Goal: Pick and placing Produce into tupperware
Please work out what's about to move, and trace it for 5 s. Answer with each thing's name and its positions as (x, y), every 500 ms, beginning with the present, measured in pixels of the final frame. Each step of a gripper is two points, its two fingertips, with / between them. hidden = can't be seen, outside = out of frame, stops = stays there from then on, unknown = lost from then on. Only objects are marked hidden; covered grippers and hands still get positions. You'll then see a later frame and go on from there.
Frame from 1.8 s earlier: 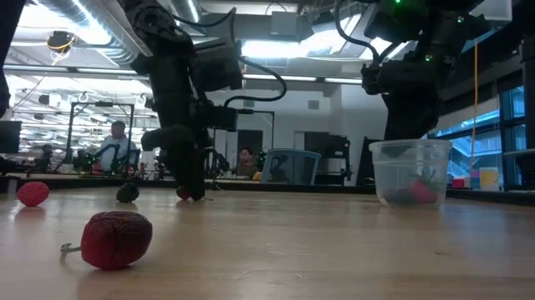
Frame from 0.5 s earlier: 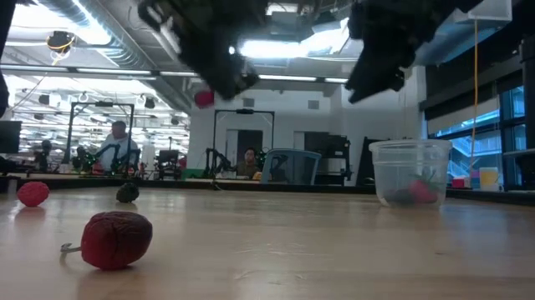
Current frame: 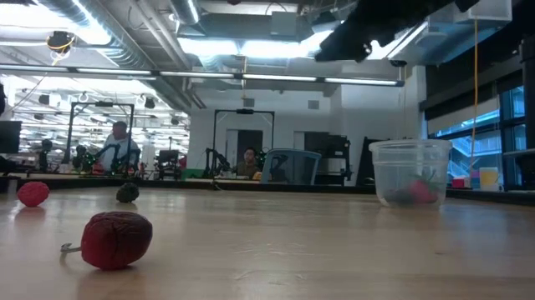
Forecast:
small red cherry: hidden hidden (257, 13) (257, 14) (257, 14) (257, 15) (257, 16) (309, 74) (400, 127) (406, 163) (405, 165)
robot's left gripper: outside outside outside outside outside outside outside (263, 67)/(265, 65) (252, 101)/(252, 97) (249, 106)/(248, 102) (249, 106)/(248, 102)
robot's right gripper: (320, 47)/(314, 59) (300, 29)/(296, 41) (268, 12)/(268, 25) (251, 5)/(252, 19) (251, 7)/(252, 17) (252, 11)/(252, 16) (252, 15)/(252, 19) (297, 75)/(297, 77) (399, 131)/(400, 133) (403, 164)/(403, 164) (402, 166)/(403, 167)

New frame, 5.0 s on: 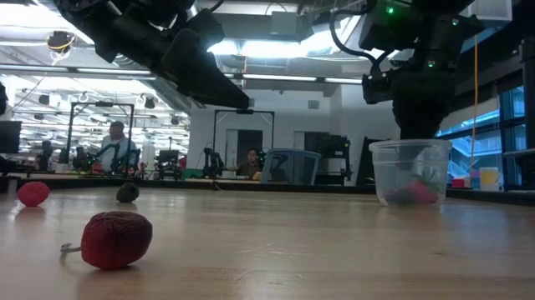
small red cherry: (405, 165) (403, 174) (402, 183) stops
blackberry: (127, 193) (127, 193) (127, 193) (127, 193) (127, 193) (127, 193) (127, 193) (127, 193) (196, 139) (268, 68) (271, 66)
robot's left gripper: (249, 106)/(248, 102) (249, 106)/(248, 102) (238, 122)/(237, 119) (175, 156)/(168, 154) (143, 155)/(131, 150) (142, 168)/(131, 167) (135, 197)/(123, 199) (130, 208)/(122, 210) (209, 140)/(206, 145) (277, 64)/(278, 68) (278, 68)/(278, 72)
robot's right gripper: (402, 166)/(403, 167) (402, 165)/(403, 167) (387, 117)/(389, 126) (377, 106)/(378, 116) (367, 98)/(368, 108) (364, 95)/(365, 106) (364, 96)/(365, 106) (364, 96)/(365, 106) (330, 56)/(334, 74) (294, 41)/(298, 59) (274, 57)/(279, 73)

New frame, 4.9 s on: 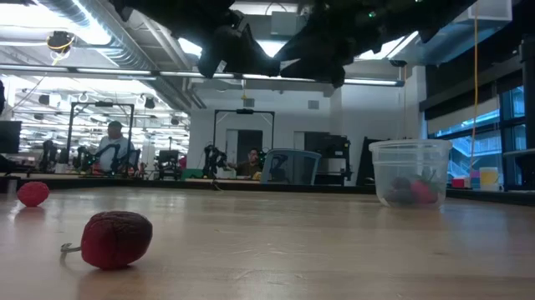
blackberry: (272, 67) (269, 58) (267, 50) (273, 57) (308, 106) (365, 194) (383, 195) stops
robot's left gripper: (278, 68)/(278, 73) (284, 52)/(285, 57) (287, 48)/(287, 53) (286, 52)/(286, 57) (266, 83)/(268, 91) (240, 114)/(240, 121) (238, 116)/(237, 123) (236, 118)/(235, 125) (235, 119)/(234, 126) stops
robot's right gripper: (275, 58)/(280, 74) (269, 43)/(275, 61) (270, 44)/(273, 55) (270, 48)/(273, 57) (288, 73)/(289, 75) (319, 97)/(319, 97) (345, 99)/(345, 99) (354, 48)/(354, 48) (383, 62)/(383, 67) (378, 100)/(375, 104) (390, 159)/(384, 157)

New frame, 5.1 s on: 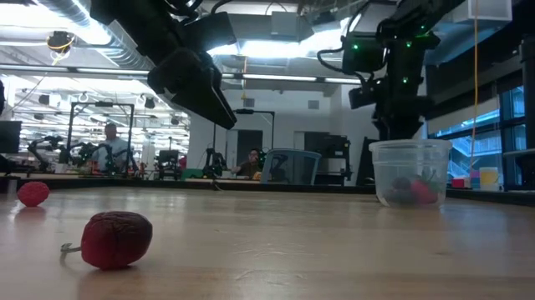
clear plastic tupperware: (410, 173) (414, 172) (421, 171) stops
robot's right gripper: (390, 161)/(383, 159) (392, 157)/(382, 160) (395, 152)/(383, 156) (384, 144)/(375, 145) (385, 164)/(375, 163) (385, 180)/(375, 178) (382, 183)/(372, 181) (388, 201)/(377, 197) (386, 201)/(377, 197) (385, 200)/(381, 198) (384, 200)/(382, 198)

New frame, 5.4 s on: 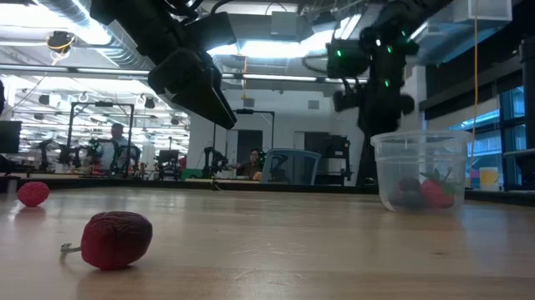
blackberry: (374, 161) (389, 143) (400, 149) (405, 170) (403, 181) (403, 186) stops
dark red cherry with stem: (116, 240) (116, 240) (116, 240) (116, 240) (116, 240) (116, 240) (116, 240) (116, 240) (126, 238) (149, 234) (164, 232)
robot's left gripper: (235, 122)/(232, 127) (234, 123)/(231, 129) (232, 125)/(228, 130) (232, 125)/(229, 130) (232, 125)/(229, 130) (222, 104)/(204, 97) (161, 57)/(104, 24) (140, 132)/(61, 114) (135, 251)/(49, 273) (117, 261)/(104, 265) (130, 264)/(129, 264)
robot's right gripper: (371, 162)/(369, 163) (398, 127)/(395, 130) (410, 155)/(406, 156) (412, 171)/(408, 171) (414, 171)/(407, 171) (359, 76)/(348, 87) (333, 54)/(323, 67) (328, 50)/(321, 65) stops

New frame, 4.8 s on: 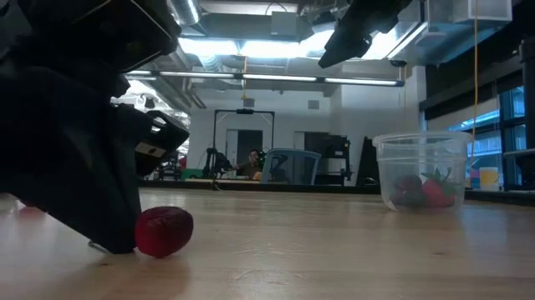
dark red cherry with stem: (163, 232) (178, 208) (226, 132) (271, 61) (281, 42) (281, 42) (281, 41) (349, 66) (409, 107) (423, 152) (425, 168)
robot's left gripper: (128, 262)/(127, 263) (145, 243)/(144, 243) (228, 119)/(228, 119) (267, 64)/(267, 64) (274, 50)/(274, 50) (275, 48)/(275, 48) (274, 45)/(274, 45) (251, 82)/(249, 84) (226, 109)/(223, 111) stops
robot's right gripper: (328, 49)/(322, 65) (328, 49)/(322, 65) (309, 27)/(304, 46) (290, 16)/(283, 29) (275, 38)/(272, 47) (275, 42)/(274, 46) (275, 43)/(274, 45) (328, 69)/(327, 71) (417, 114)/(415, 116) (426, 158)/(423, 160) (423, 165)/(419, 168)

